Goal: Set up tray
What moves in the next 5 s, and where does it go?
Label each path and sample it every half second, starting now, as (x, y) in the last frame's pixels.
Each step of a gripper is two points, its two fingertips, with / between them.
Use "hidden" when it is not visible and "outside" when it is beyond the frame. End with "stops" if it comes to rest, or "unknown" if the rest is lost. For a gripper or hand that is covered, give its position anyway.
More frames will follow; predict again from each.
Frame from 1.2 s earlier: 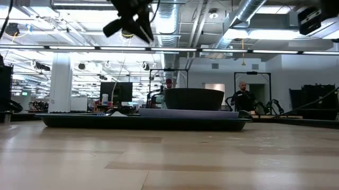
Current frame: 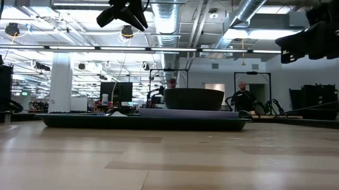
robot's left gripper: (145, 30)/(147, 28) (147, 22)/(149, 20) (94, 40)/(93, 37) (73, 33)/(70, 30) (77, 35)/(74, 33) (79, 39)/(77, 37) stops
robot's right gripper: (278, 41)/(278, 41) (268, 48)/(268, 48) stops

